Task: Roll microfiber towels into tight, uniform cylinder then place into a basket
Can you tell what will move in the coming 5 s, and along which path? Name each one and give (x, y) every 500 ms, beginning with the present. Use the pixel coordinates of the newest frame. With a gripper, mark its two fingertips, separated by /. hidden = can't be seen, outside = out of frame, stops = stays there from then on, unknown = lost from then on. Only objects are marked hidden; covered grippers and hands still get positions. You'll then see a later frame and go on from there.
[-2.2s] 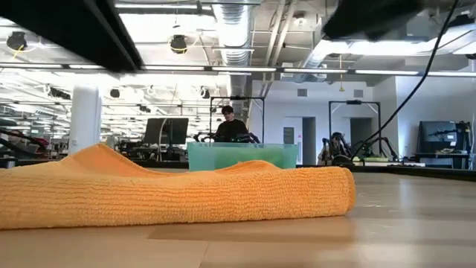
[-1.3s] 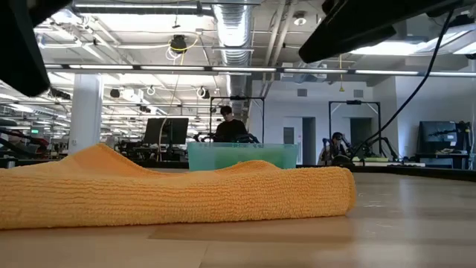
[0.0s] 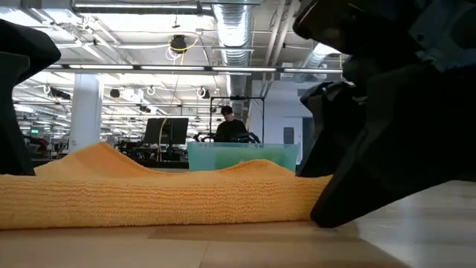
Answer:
orange microfiber towel: (167, 194) (192, 199) (223, 184) (210, 187) (197, 190) (187, 184) (186, 181) (188, 184) (201, 189) (211, 192) (214, 191)
robot's left gripper: (17, 205)/outside outside outside outside outside outside outside outside (33, 149)/(3, 157) (30, 200)/(12, 212) (18, 207)/outside
robot's right gripper: (319, 243)/(292, 212) (370, 258)/(363, 256) outside outside (454, 236)/(453, 237) (389, 221)/(389, 221) (400, 228)/(401, 229) (396, 229)/(396, 229) (402, 232)/(402, 233) (407, 233)/(408, 235) (393, 218)/(402, 250)

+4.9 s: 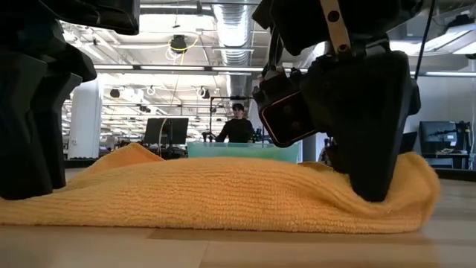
orange microfiber towel: (214, 192) (214, 186) (211, 186) (209, 186) (200, 191) (195, 194) (196, 190) (197, 184) (198, 185) (200, 190) (202, 185)
robot's left gripper: (19, 206)/outside (15, 210)/outside (13, 211)/outside (12, 212)/outside (12, 212)/outside (15, 210)/outside (27, 187)/outside (93, 37)/(78, 36) (143, 129)/(140, 142) (100, 188)/(94, 207) (139, 90)/(133, 93)
robot's right gripper: (392, 235)/(400, 259) (369, 131)/(368, 162) outside/(383, 11) (373, 164)/(343, 184) (314, 179)/(312, 186) (323, 204)/(322, 207) stops

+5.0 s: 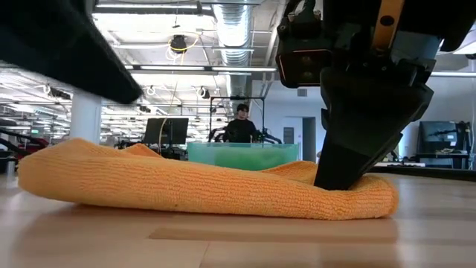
orange microfiber towel: (202, 185) (206, 189) (209, 192) (207, 191) (210, 188) (210, 188) (207, 188) (202, 189) (193, 188) (179, 184) (180, 183)
robot's left gripper: (139, 90)/(133, 93) (175, 143)/(176, 158) (159, 194)/(159, 202) (147, 209)/(147, 212) (146, 211)/(146, 214) (146, 211)/(146, 214) (146, 211)/(146, 214) (146, 212)/(145, 215) (142, 196)/(140, 203) (117, 141)/(96, 163) (56, 44)/(3, 63)
robot's right gripper: (324, 206)/(324, 209) (324, 207)/(324, 210) (323, 206)/(323, 209) (323, 204)/(322, 209) (344, 120)/(338, 136) outside/(408, 2) (395, 187)/(334, 143) (339, 228)/(312, 193) (330, 238)/(321, 227) (326, 237)/(325, 236) (326, 238)/(324, 236)

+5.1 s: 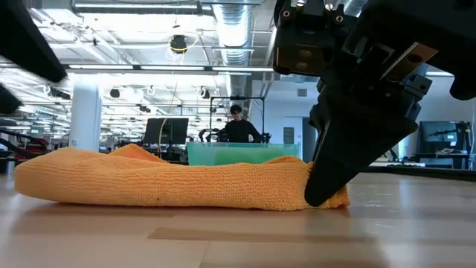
orange microfiber towel: (180, 182) (183, 183) (205, 182) (213, 173) (213, 167) (180, 171) (161, 172) (161, 172) (162, 176) (168, 190) (172, 192)
robot's left gripper: (56, 69)/(6, 96) (93, 167)/(63, 206) (98, 193)/(84, 217) outside outside outside outside outside (93, 49)/(84, 44) (70, 178)/(68, 179) (52, 198)/(50, 200)
robot's right gripper: (326, 238)/(324, 236) (325, 238)/(325, 237) (334, 243)/(333, 242) outside/(421, 267) outside (372, 187)/(373, 191) (326, 190)/(328, 192) (335, 197)/(335, 198) (329, 192)/(331, 195) (326, 188)/(329, 193) (316, 187)/(334, 215)

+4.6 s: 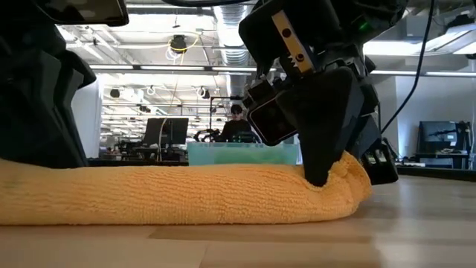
orange microfiber towel: (170, 194) (173, 192) (174, 183) (169, 185) (162, 190) (158, 192) (154, 187) (153, 186) (156, 191) (159, 193) (163, 189)
robot's left gripper: (60, 191)/(58, 192) (50, 199)/(48, 201) (46, 201)/(44, 203) (47, 202)/(45, 204) (47, 202)/(44, 204) (61, 199)/(58, 202) (105, 154)/(93, 166) (147, 81)/(143, 85) (93, 181)/(84, 201) (65, 216)/(52, 239) (69, 216)/(56, 240)
robot's right gripper: (324, 190)/(327, 194) (318, 177)/(340, 213) (328, 37)/(322, 83) (297, 29)/(284, 65) (255, 177)/(256, 178) (274, 205)/(274, 205) (268, 205)/(269, 205) (267, 205)/(267, 205) (266, 204)/(266, 205) (262, 202)/(263, 204) (275, 168)/(279, 190)

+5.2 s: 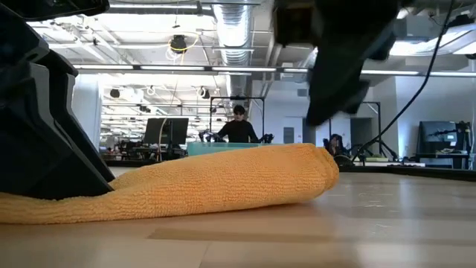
orange microfiber towel: (165, 186) (165, 186) (165, 186) (170, 187) (175, 188) (171, 184) stops
robot's left gripper: (68, 216)/(56, 240) (69, 213)/(56, 237) (69, 210)/(55, 234) (70, 210)/(56, 234) (72, 197)/(60, 217) (23, 57)/(6, 56) outside outside (28, 89)/(13, 86) (79, 81)/(61, 63) (98, 104)/(69, 68)
robot's right gripper: (314, 104)/(310, 134) (290, 6)/(282, 35) (241, 121)/(237, 141) (256, 188)/(251, 205) (285, 216)/(281, 222) (289, 221)/(288, 222) (287, 221)/(286, 223) (286, 221)/(285, 223) (283, 218)/(281, 220) stops

